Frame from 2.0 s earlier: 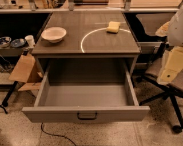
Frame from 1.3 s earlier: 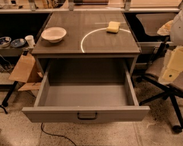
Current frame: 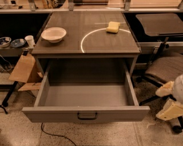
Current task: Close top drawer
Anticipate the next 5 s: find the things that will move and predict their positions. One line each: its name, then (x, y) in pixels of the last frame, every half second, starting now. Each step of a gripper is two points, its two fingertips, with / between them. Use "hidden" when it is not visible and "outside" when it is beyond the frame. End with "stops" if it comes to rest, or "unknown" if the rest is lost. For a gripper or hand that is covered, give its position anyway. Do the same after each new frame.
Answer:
gray drawer with black handle: (86, 92) (86, 92) (86, 92) (86, 92) (86, 92) (86, 92) (86, 92) (86, 92) (86, 89) (86, 86) (86, 84)
robot gripper: (156, 93)/(157, 116) (146, 113)/(147, 122) (138, 122)/(139, 126) (138, 121)/(140, 126) (131, 125)/(133, 130) (122, 129)/(123, 134) (114, 128)/(116, 133) (108, 124)/(109, 129) (102, 115)/(104, 131) (99, 103)/(102, 137) (93, 96)/(94, 133)

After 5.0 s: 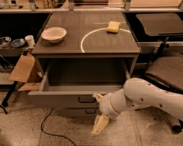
gray drawer with black handle: (86, 84) (86, 81) (86, 80) (86, 81) (86, 81) (86, 80) (86, 79) (86, 77) (86, 76) (86, 74) (86, 72)
robot gripper: (93, 96)/(94, 133) (90, 91)/(87, 128) (93, 89)/(88, 125) (97, 94)/(93, 113) (101, 99)/(101, 102) (102, 96)/(101, 98) (101, 92)/(100, 94) (97, 89)/(97, 91) (97, 85)/(93, 93) (98, 80)/(90, 98) (99, 75)/(87, 102)

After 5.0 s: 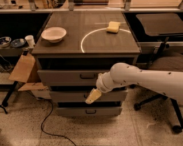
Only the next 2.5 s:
robot gripper: (99, 75)/(87, 102) (97, 75)/(85, 102) (95, 75)/(83, 102) (95, 74)/(84, 100) (95, 73)/(84, 98) (96, 73)/(85, 97)

